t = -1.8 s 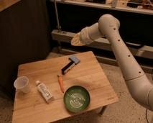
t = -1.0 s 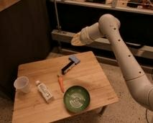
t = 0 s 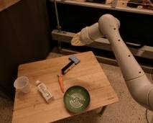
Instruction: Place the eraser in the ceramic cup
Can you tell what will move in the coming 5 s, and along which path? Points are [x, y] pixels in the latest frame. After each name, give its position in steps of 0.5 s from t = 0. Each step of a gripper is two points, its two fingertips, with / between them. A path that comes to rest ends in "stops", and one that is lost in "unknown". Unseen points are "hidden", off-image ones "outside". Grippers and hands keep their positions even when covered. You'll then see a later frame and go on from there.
robot's right gripper: [73, 43]/[74, 49] [73, 43]/[74, 49] [73, 43]/[74, 49] [73, 43]/[74, 49] [76, 43]/[76, 48] [82, 43]/[78, 47] [83, 40]/[79, 44] [84, 28]/[79, 29] [84, 26]/[79, 28] [84, 28]/[79, 30] [84, 29]/[79, 31]

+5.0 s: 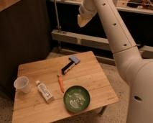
robot's right gripper: [84, 29]/[79, 31] [81, 36]/[76, 37] [74, 45]/[69, 45] [75, 57]/[70, 56] [71, 58]/[66, 56] [69, 66]/[64, 63] [69, 72]/[65, 68] [68, 70]/[62, 66] [74, 76]/[62, 65] [70, 74]/[58, 64] [71, 74]/[60, 65]

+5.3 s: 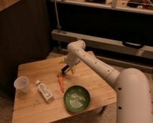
robot's right gripper: [71, 74]/[60, 65] [71, 72]/[60, 63] [68, 74]/[59, 67] [63, 71]/[61, 70] [66, 73]/[58, 69] [71, 73]/[59, 66] [70, 72]/[58, 65] [66, 74]/[55, 67] [64, 74]/[59, 72] [62, 68]/[62, 67] [60, 64]/[59, 64]

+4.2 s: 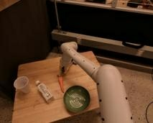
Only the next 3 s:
robot's right gripper: [63, 72]/[61, 71] [61, 66]/[60, 66] [60, 64]/[57, 63] [62, 67]/[51, 60] [64, 71]/[54, 61] [64, 71]/[54, 61] [65, 68]/[58, 57]

